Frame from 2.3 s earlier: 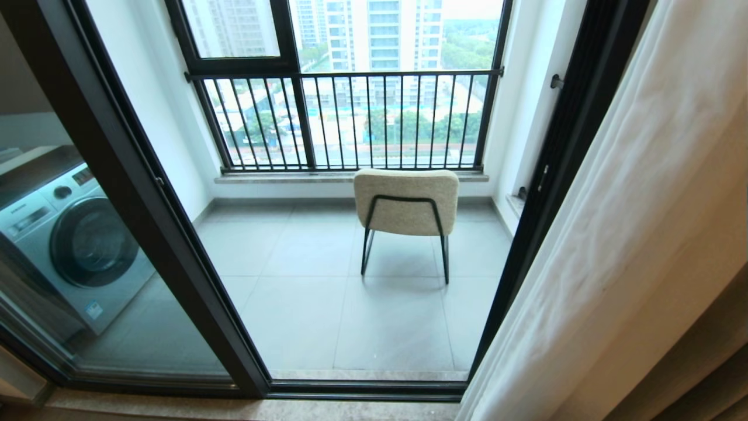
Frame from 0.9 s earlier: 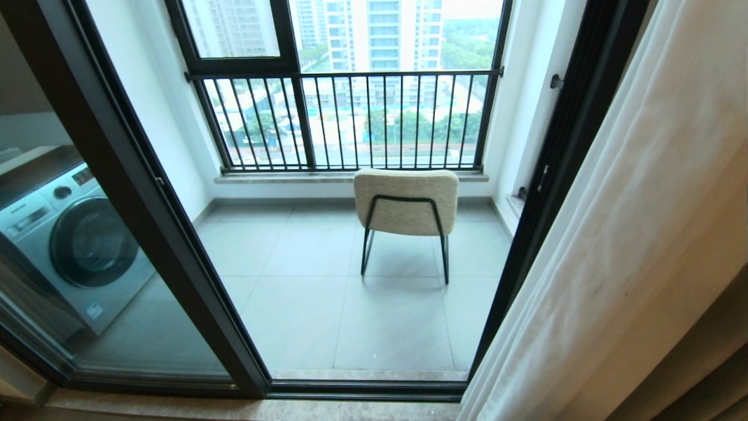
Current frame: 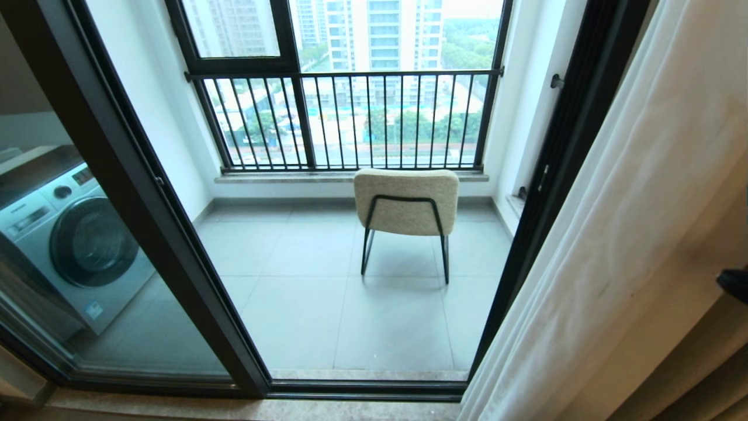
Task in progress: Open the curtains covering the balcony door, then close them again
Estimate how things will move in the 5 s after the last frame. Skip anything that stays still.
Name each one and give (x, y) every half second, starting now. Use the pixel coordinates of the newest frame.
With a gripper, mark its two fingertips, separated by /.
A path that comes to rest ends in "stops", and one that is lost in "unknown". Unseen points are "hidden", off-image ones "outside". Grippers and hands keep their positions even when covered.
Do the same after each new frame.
robot's right gripper: (717, 260)/(719, 259) (697, 197)/(698, 196) (658, 166)/(659, 165) (641, 133)/(643, 132) (631, 104)/(633, 103) (610, 112)/(612, 112) (636, 97)/(638, 97) (653, 94)/(655, 94) (657, 95)/(659, 95) (670, 85)/(672, 85) (675, 84)/(677, 84)

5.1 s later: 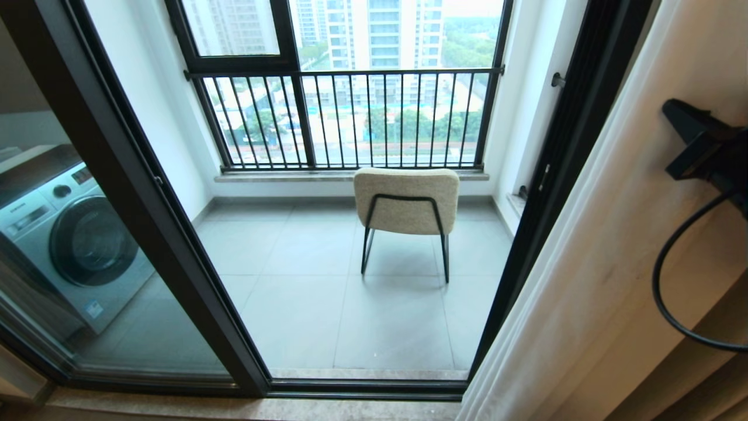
white sheer curtain: (631, 216) (631, 216) (631, 216) (631, 216) (631, 216) (631, 216) (631, 216) (629, 215) (622, 210) (616, 207) (610, 205)
robot's right gripper: (673, 95)/(674, 95) (667, 123)/(669, 123) (677, 127)/(679, 127) (670, 134)/(693, 133) (657, 158)/(710, 154) (673, 214)/(738, 207) (685, 223)/outside (646, 169)/(714, 167) (623, 113)/(690, 116) (608, 106)/(673, 109) (611, 111)/(654, 112)

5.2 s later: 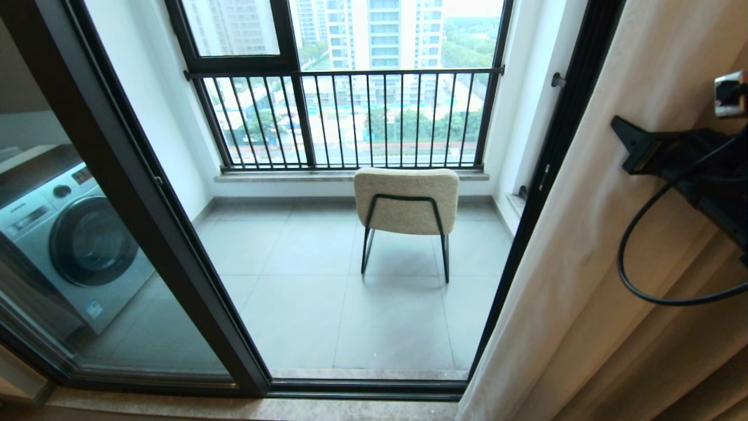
white sheer curtain: (608, 203) (613, 204) (619, 205) (623, 206) (627, 207) (629, 208) (635, 214) (642, 222) (648, 236) (644, 244) (639, 244)
robot's right gripper: (617, 112)/(648, 112) (639, 110)/(641, 110) (664, 107)/(666, 107) (695, 96)/(698, 97) (711, 87)/(713, 87) (710, 88)/(712, 88) (710, 89)/(712, 89) (710, 88)/(713, 89) (709, 89)/(712, 90) (711, 79)/(714, 79) (700, 63)/(703, 64)

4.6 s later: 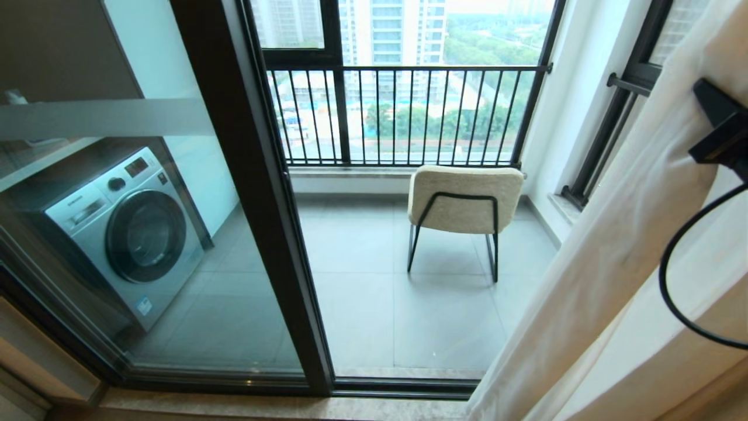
white sheer curtain: (643, 244) (638, 244) (636, 244) (639, 243) (636, 236) (634, 236) (633, 237) (631, 236) (631, 235) (631, 234) (626, 224)
robot's right gripper: (709, 75)/(712, 75) (697, 62)/(700, 62) (685, 64)/(688, 64) (686, 65)/(689, 65) (686, 64)/(689, 64) (682, 63)/(684, 63) (678, 65)/(680, 65) (677, 66)/(680, 67) (681, 64)/(683, 65) (680, 64)/(682, 64) (647, 64)/(649, 64)

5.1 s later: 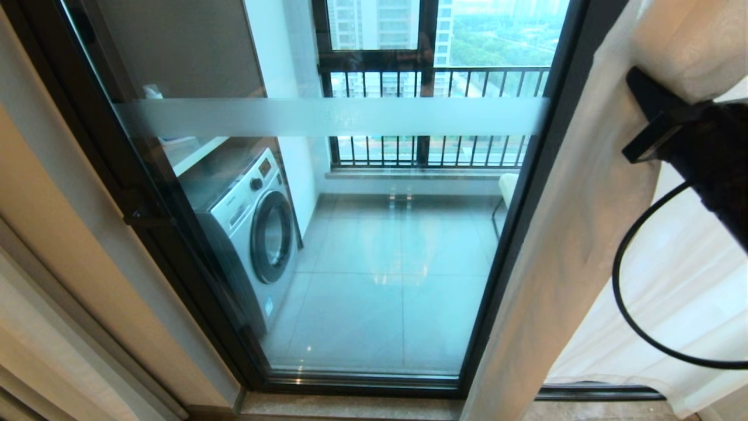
white sheer curtain: (625, 222) (615, 207) (598, 202) (578, 196) (564, 195) (555, 195) (564, 198) (584, 201) (603, 204) (625, 210) (641, 223)
robot's right gripper: (640, 62)/(643, 62) (582, 64)/(585, 63) (534, 65)/(537, 64) (455, 58)/(458, 57) (408, 79)/(410, 78) (382, 92)/(385, 92) (373, 101)/(387, 97) (373, 107)/(426, 92) (419, 121)/(488, 100) (480, 157)/(561, 126) (547, 182)/(633, 146)

